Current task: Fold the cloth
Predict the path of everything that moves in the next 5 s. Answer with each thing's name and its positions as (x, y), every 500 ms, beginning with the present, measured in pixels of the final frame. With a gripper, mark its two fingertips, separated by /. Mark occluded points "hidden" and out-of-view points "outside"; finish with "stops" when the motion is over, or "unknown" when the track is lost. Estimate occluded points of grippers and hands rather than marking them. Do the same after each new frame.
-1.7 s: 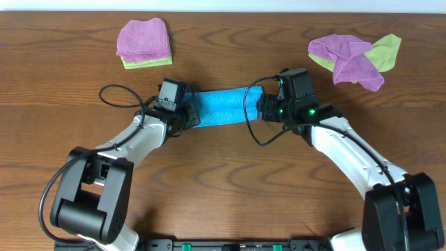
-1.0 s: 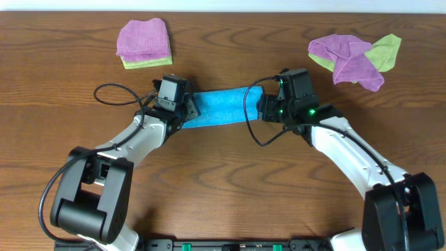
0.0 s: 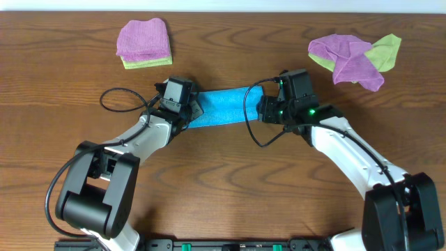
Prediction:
robot's left gripper: (193, 107)/(194, 107) (190, 108)/(190, 108) (180, 112)/(190, 111) (171, 110)/(191, 109) (168, 104)/(184, 99) (178, 113)/(184, 111) stops
robot's right gripper: (257, 107)/(275, 109) (257, 108)/(275, 110) (256, 109)/(275, 111) (256, 111)/(275, 113) (258, 104)/(275, 106) (256, 120)/(271, 124) (257, 112)/(273, 116) (258, 112)/(273, 118) (247, 109)/(262, 115) (244, 103)/(252, 106) (247, 100)/(247, 100)

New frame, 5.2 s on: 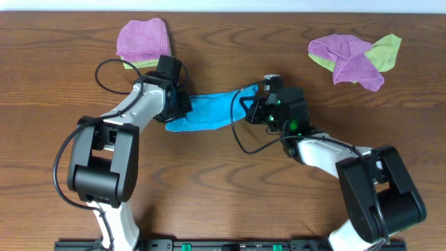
blue cloth: (212, 110) (201, 112) (195, 112) (192, 113) (189, 114) (185, 114) (182, 116) (179, 117) stops
robot's left gripper: (182, 113)/(183, 113) (184, 114)/(184, 113) (181, 102)/(182, 102) (170, 105)/(173, 104) (161, 110)/(176, 109) (133, 105)/(150, 100) (118, 110)/(134, 105) (94, 116)/(110, 107) stops
robot's right gripper: (240, 101)/(240, 101) (215, 97)/(215, 97) (211, 98)/(211, 98) (211, 98)/(211, 98) (211, 98)/(211, 98) (198, 96)/(198, 96) (183, 103)/(183, 103) (174, 108)/(174, 108) (169, 116)/(170, 116) (163, 115)/(167, 113) (144, 127)/(154, 119)

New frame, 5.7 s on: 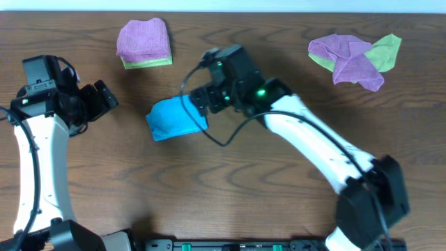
blue cloth: (178, 116) (178, 116) (178, 116) (178, 116) (178, 116) (180, 115) (184, 111) (189, 101) (186, 69) (170, 33) (157, 14)
robot's left gripper: (89, 117)/(116, 98) (111, 135)/(133, 113) (140, 152)/(153, 129) (151, 148)/(161, 123) (157, 149)/(168, 123) (158, 146)/(168, 121) (169, 128)/(176, 109) (174, 115)/(174, 115) (175, 65)/(175, 64) (161, 26)/(161, 26) (144, 3)/(144, 2)
robot's right gripper: (193, 99)/(222, 85) (256, 124)/(287, 111) (278, 168)/(307, 161) stops

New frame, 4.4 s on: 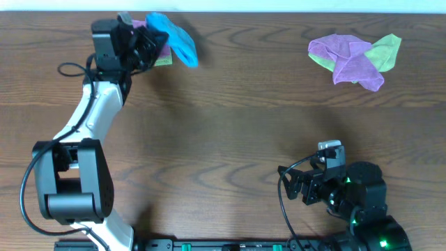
blue cloth: (174, 38) (157, 13) (153, 20) (153, 33) (146, 39) stops
robot's left gripper: (165, 34)/(165, 33) (142, 2)/(143, 1) (146, 16)/(146, 15) (139, 41)/(139, 40) (128, 52)/(129, 52) (123, 62)/(135, 48) (112, 66)/(131, 47) (94, 62)/(119, 43) (90, 67)/(118, 48) (87, 70)/(117, 54) (77, 69)/(114, 61)

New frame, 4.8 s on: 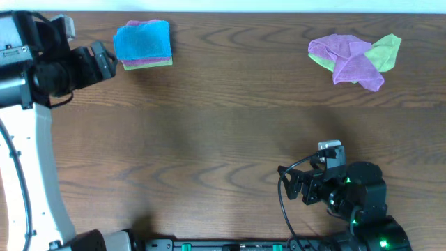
robot's left gripper: (81, 71)/(116, 59) (79, 80)/(118, 76) (113, 111)/(152, 122) (122, 146)/(158, 156) (119, 162)/(154, 168) (116, 171)/(150, 175) stops
robot's right gripper: (279, 168)/(308, 161) (279, 168)/(308, 161) (279, 168)/(308, 162) (279, 168)/(308, 162) (279, 168)/(308, 162) (279, 168)/(308, 162) (279, 168)/(308, 162) (281, 171)/(310, 165) (305, 171)/(341, 166) (306, 175)/(341, 171) (306, 174)/(342, 170)

